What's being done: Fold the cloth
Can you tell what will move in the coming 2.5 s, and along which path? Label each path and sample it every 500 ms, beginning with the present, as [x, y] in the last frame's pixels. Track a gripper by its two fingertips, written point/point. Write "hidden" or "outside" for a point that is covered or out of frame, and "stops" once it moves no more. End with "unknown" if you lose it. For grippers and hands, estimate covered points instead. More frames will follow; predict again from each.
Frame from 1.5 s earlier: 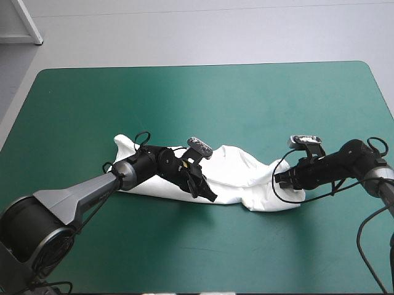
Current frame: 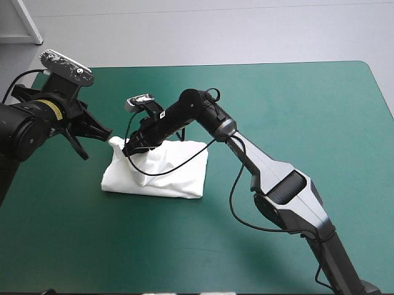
white cloth: [156, 169] [156, 169] [156, 169] [178, 166] [234, 158] [291, 151]
left gripper: [86, 159]/[109, 136] [91, 157]/[113, 136] [103, 155]/[122, 138] [108, 154]/[126, 139] stops
right gripper: [125, 154]/[124, 149] [159, 150]/[156, 141] [197, 157]/[194, 148] [214, 164]/[213, 154] [262, 153]/[261, 145] [311, 143]/[309, 137]

